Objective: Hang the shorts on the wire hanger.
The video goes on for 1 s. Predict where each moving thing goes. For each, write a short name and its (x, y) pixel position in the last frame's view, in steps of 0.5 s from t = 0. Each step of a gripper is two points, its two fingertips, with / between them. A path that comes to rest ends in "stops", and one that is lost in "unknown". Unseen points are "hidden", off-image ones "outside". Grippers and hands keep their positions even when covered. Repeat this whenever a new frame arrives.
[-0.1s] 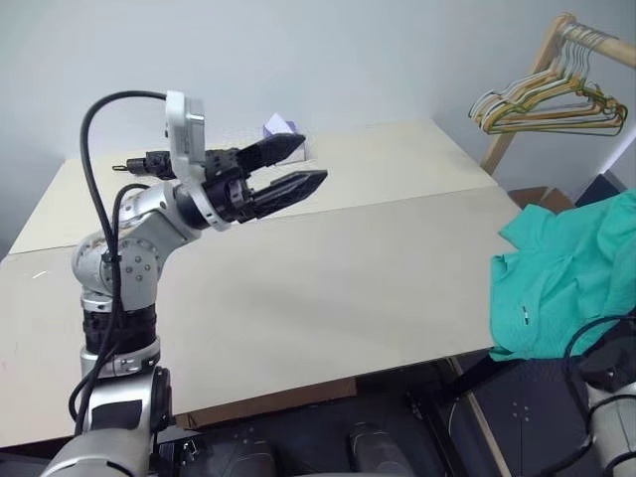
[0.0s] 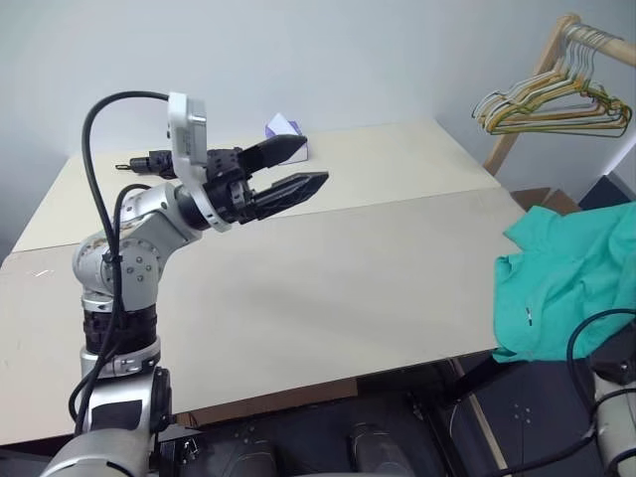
teal green shorts: (567, 279) (569, 289) (572, 298)
left gripper: (308, 138)/(329, 174) (297, 146)/(320, 183) (287, 152)/(311, 189)

